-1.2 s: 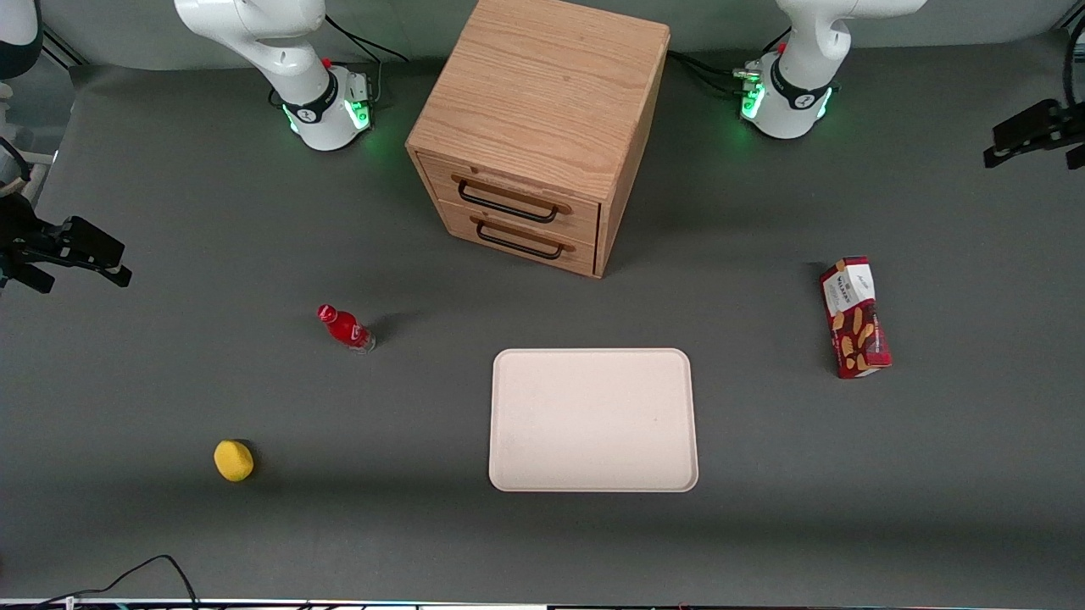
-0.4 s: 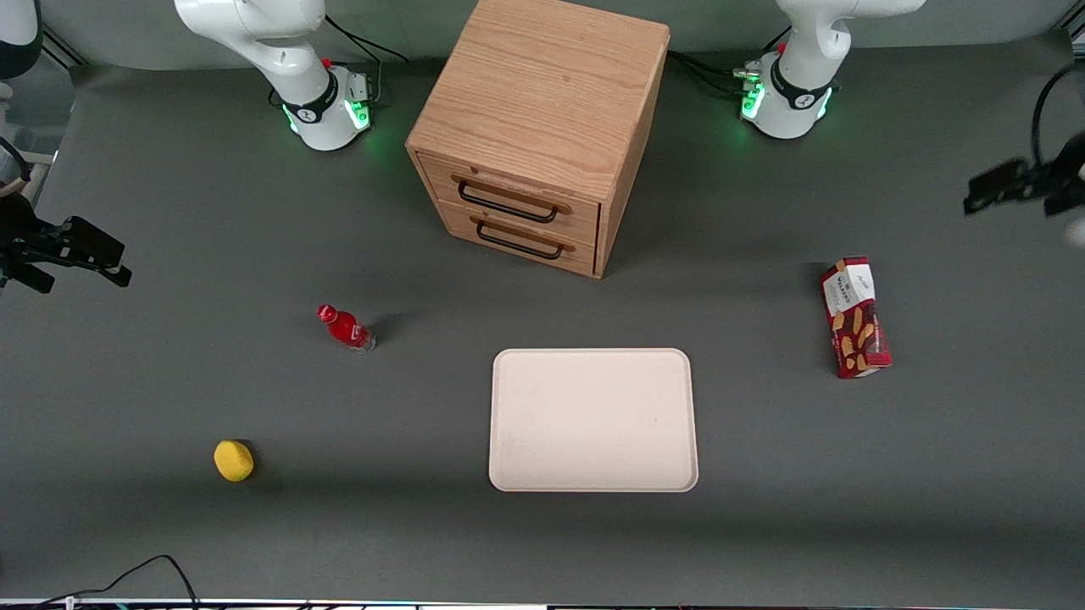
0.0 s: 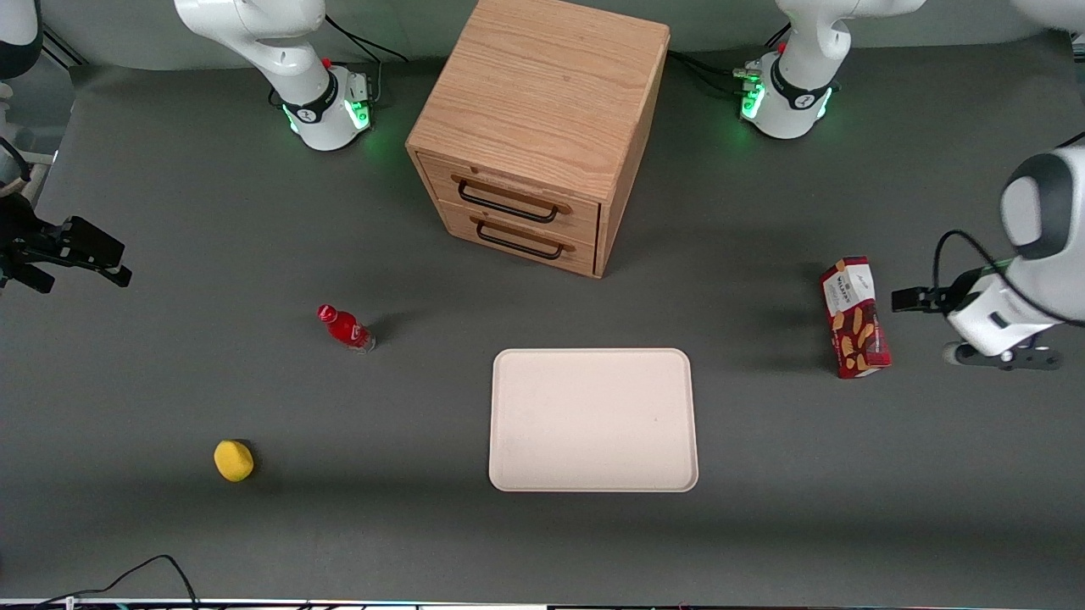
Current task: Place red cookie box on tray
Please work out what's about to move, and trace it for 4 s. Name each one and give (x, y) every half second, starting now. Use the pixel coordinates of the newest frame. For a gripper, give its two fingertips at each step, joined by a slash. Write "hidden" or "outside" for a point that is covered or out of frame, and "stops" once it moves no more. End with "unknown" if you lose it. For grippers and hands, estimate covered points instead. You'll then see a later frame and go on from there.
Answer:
red cookie box: (854, 317) (854, 317) (859, 318) (831, 330) (781, 348) (738, 366) (715, 385) (693, 404) (680, 415)
right gripper: (892, 302)/(897, 298) (857, 304)/(862, 301) (847, 303)/(852, 300) (818, 313)/(823, 310) (769, 328)/(774, 327) (730, 342)/(735, 342) (722, 353)/(727, 356) (713, 365)/(718, 369) (709, 371)/(714, 376)

